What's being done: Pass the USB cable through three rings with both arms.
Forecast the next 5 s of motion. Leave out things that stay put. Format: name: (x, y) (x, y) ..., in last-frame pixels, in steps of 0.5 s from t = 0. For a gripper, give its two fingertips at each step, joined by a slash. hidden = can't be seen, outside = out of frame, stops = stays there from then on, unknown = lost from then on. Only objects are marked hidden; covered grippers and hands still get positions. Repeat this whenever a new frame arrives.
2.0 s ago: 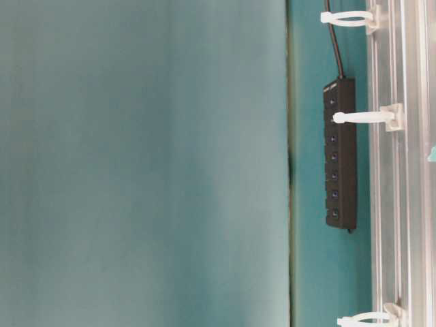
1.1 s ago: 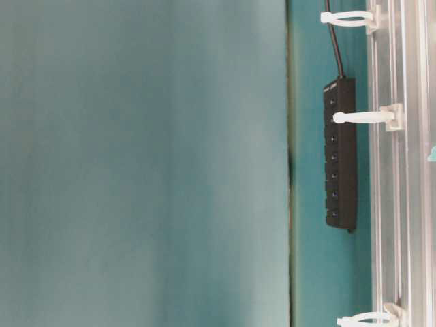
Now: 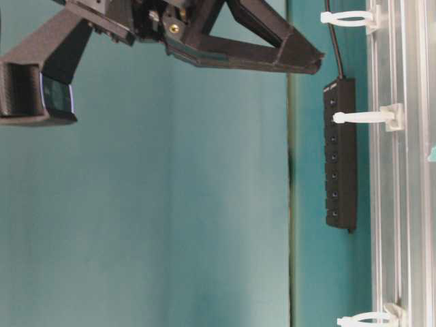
black USB cable: hidden hidden hidden hidden hidden hidden hidden hidden hidden (398, 37) (334, 8)
right gripper: (323, 55)/(317, 69) (342, 54)/(321, 77) (404, 49)/(358, 76) (431, 62)/(414, 84) (435, 69)/(432, 87) (435, 67)/(435, 85) (435, 66)/(435, 80) (435, 68)/(435, 75) (434, 56)/(433, 61) (410, 6)/(402, 12) (344, 0)/(337, 0)

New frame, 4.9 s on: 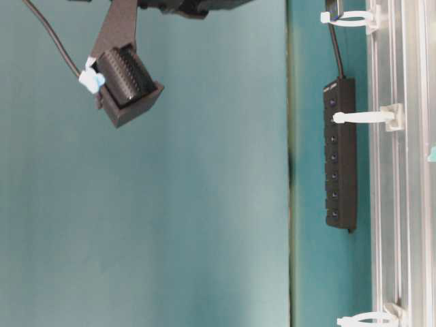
black USB cable: (334, 8) hidden hidden hidden hidden (354, 5) (357, 14) (356, 21) (356, 22) (355, 24) (352, 26)
right gripper: (344, 0)/(337, 0) outside outside outside outside outside (366, 0)/(360, 0) (366, 0)/(360, 0) (366, 0)/(360, 0) (366, 0)/(359, 1) (364, 1)/(358, 4)
left gripper: outside outside outside outside outside outside outside outside outside (172, 224)/(163, 221) (237, 152)/(228, 149)

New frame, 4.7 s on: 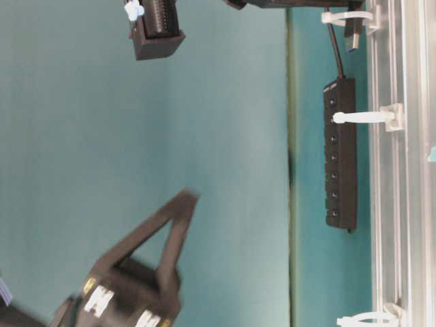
black USB cable: (354, 25) (351, 27) (349, 28) (349, 28) (349, 28) (348, 28) (348, 28) (347, 28) (349, 29) (351, 31) (348, 40)
right gripper: (365, 0)/(359, 3) (364, 2)/(358, 5) (363, 3)/(357, 8) (363, 4)/(357, 9) (362, 6)/(356, 11) (362, 7)/(356, 12) (362, 7)/(356, 12) (362, 7)/(355, 12) (366, 4)/(347, 14) (373, 0)/(334, 18) (360, 3)/(319, 22)
left gripper: (196, 194)/(187, 191) (267, 121)/(258, 118) (328, 59)/(319, 57) (347, 41)/(338, 43) (357, 37)/(345, 40) (359, 29)/(347, 32) (362, 30)/(349, 33) (362, 33)/(352, 34) (364, 38)/(355, 38) (366, 45)/(358, 44) (360, 63)/(353, 61)

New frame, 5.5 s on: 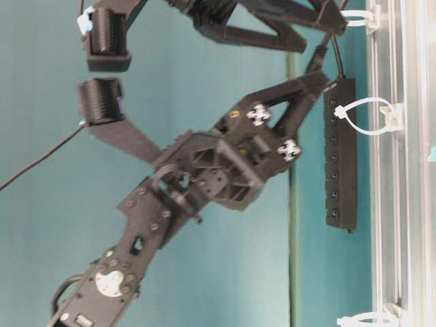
black USB cable: (323, 46) (316, 54) (317, 55) (317, 54) (319, 53) (344, 50) (361, 57) (365, 66) (366, 73) (366, 78) (364, 82)
right gripper: (345, 28)/(305, 46) (340, 44)/(304, 59) (333, 57)/(310, 67) (327, 68)/(318, 72) (333, 61)/(325, 65) (361, 51)/(353, 55) (381, 56)/(372, 61) (384, 72)/(376, 77) (387, 87)/(378, 91) (388, 96)/(379, 100) (385, 102)/(375, 106)
left gripper: (327, 76)/(320, 72) (313, 94)/(307, 90) (314, 96)/(307, 92) (315, 97)/(307, 93) (322, 123)/(310, 125) (303, 182)/(279, 180) (304, 185)/(279, 182) (303, 192)/(278, 188) (304, 199)/(279, 195) (314, 197)/(288, 192) (330, 189)/(304, 184)

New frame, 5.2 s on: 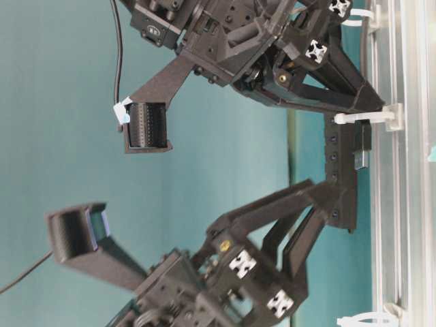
black USB cable: (363, 83) (364, 83) (364, 83) (364, 84) (366, 88) (366, 99) (360, 108) (359, 113) (359, 115) (360, 117) (365, 123)
right gripper: (384, 105)/(374, 109) (384, 105)/(374, 109) (384, 105)/(373, 109) (384, 104)/(370, 109) (386, 102)/(364, 109) (375, 111)/(336, 118) (353, 143)/(313, 144) (348, 167)/(314, 166) (351, 177)/(329, 177) (354, 187)/(343, 188) (359, 199)/(351, 201)
left gripper: (336, 185)/(311, 181) (365, 161)/(341, 161) (383, 146)/(362, 149) (383, 148)/(368, 149) (387, 154)/(376, 153) (384, 183)/(375, 181) (361, 210)/(352, 207) (348, 222)/(339, 218) (345, 226)/(334, 221) (343, 229)/(329, 224) (304, 271)/(288, 258)

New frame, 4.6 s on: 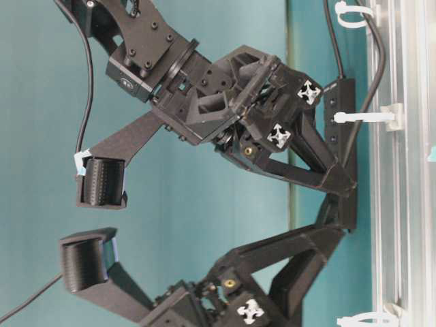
black USB cable: (360, 117) (367, 125) (374, 134) (378, 143) (380, 151) (382, 157) (390, 151) (393, 151) stops
right gripper: (355, 189)/(346, 191) (361, 201)/(352, 204) (373, 222)/(364, 224) (383, 241)/(375, 243) (391, 256)/(383, 258) (392, 271)/(384, 272) (389, 297)/(381, 298) (387, 304)/(379, 306) (387, 305)/(380, 306) (390, 304)/(380, 305) (396, 302)/(378, 304)
left gripper: (342, 230)/(328, 224) (294, 282)/(277, 267) outside outside outside outside outside outside outside outside outside

